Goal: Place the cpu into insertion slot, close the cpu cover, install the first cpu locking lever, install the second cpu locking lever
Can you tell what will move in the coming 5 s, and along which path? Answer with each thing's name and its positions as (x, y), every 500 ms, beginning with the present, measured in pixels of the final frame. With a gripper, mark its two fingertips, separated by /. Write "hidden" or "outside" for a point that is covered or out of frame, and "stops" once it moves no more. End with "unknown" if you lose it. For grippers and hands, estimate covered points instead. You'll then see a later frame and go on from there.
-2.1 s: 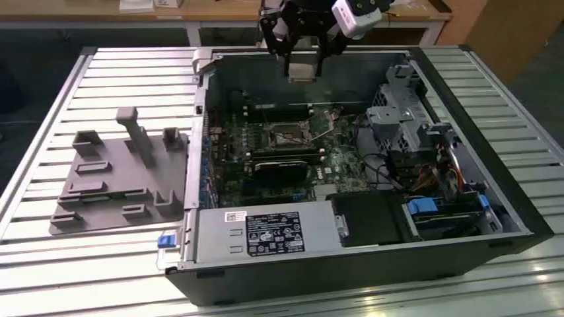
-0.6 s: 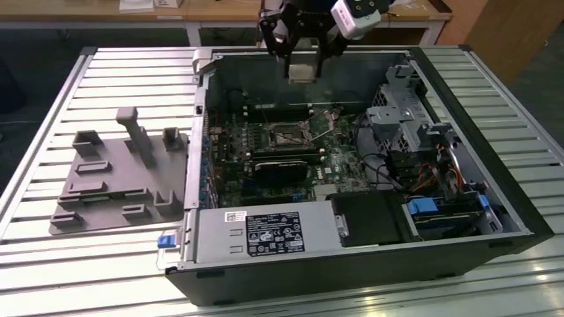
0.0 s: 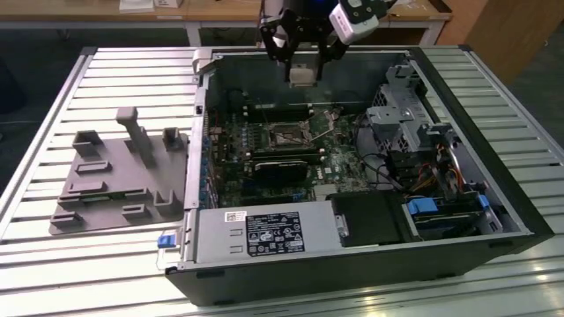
silver cpu chip: (302, 77) (301, 80) (300, 84) (299, 87) (299, 90) (299, 92) (299, 95) (299, 97) stops
gripper: (314, 84)/(289, 85) (313, 88)/(288, 88) (311, 91)/(287, 91) (311, 94)/(286, 95) (310, 98)/(286, 99) (310, 100)/(286, 100) (311, 103)/(287, 101) (312, 105)/(288, 101) (312, 107)/(289, 102) stops

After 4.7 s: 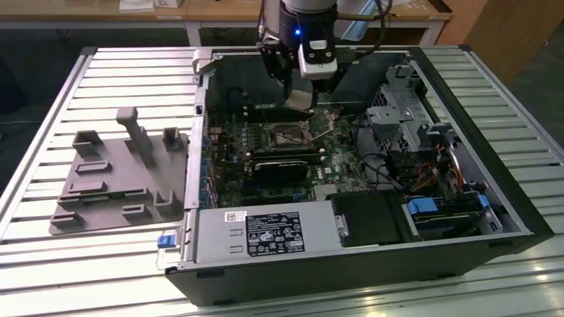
silver cpu chip: (299, 100) (299, 102) (299, 103) (299, 104) (299, 105) (299, 106) (299, 107) (298, 109) (297, 111) (297, 113) (295, 115)
gripper: (312, 109)/(290, 103) (313, 111)/(291, 103) (313, 112)/(292, 103) (313, 114)/(293, 104) (312, 116)/(294, 104) (312, 117)/(295, 104) (311, 119)/(296, 105) (311, 121)/(297, 107) (310, 124)/(298, 109) (309, 126)/(299, 111) (308, 129)/(300, 113)

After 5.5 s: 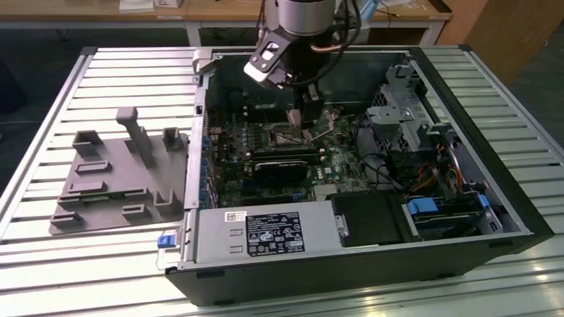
silver cpu chip: (294, 117) (293, 119) (292, 120) (291, 122) (290, 123) (289, 123) (287, 124) stops
gripper: (306, 132)/(301, 115) (305, 134)/(301, 117) (304, 134)/(300, 118) (302, 136)/(298, 119) (301, 136)/(297, 120) (300, 136)/(296, 120) (297, 136)/(294, 120) (296, 137)/(293, 122) stops

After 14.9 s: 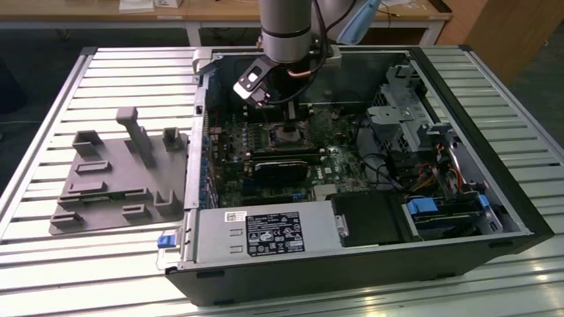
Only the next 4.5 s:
gripper: (290, 134)/(290, 134) (290, 132)/(290, 132) (290, 129)/(290, 129) (291, 126)/(291, 126) (291, 122)/(291, 122) (292, 119)/(292, 119) stops

